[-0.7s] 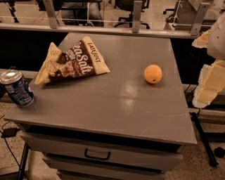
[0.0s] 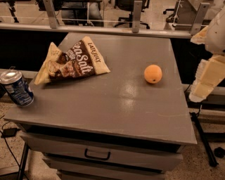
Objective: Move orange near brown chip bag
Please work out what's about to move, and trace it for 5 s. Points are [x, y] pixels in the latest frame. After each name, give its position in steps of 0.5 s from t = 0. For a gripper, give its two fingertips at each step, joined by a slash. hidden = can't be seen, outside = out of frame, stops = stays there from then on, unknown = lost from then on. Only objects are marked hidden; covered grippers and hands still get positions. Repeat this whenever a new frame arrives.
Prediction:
orange: [153, 74] [153, 74] [153, 74] [153, 74] [153, 74] [153, 74] [153, 74] [153, 73] [153, 72] [151, 71] [148, 69]
robot gripper: [194, 98]/[192, 40] [186, 88]/[187, 38] [178, 78]/[182, 35] [172, 80]/[178, 43] [165, 83]/[172, 48] [158, 84]/[165, 51] [153, 81]/[159, 57] [151, 78]/[154, 63] [150, 77]/[153, 63] [149, 76]/[152, 63] [145, 74]/[148, 60]

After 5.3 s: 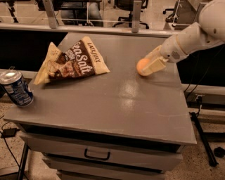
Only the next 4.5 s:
orange: [145, 67] [129, 56] [120, 53] [118, 54] [116, 57] [114, 58] [114, 59] stops
robot gripper: [143, 72]/[146, 58] [127, 62]/[129, 48] [118, 58]/[120, 45] [117, 59]/[118, 46] [115, 62]/[116, 49] [114, 64]/[115, 49] [115, 67]/[117, 46] [116, 70]/[119, 43] [118, 70]/[121, 40] [127, 66]/[131, 33]

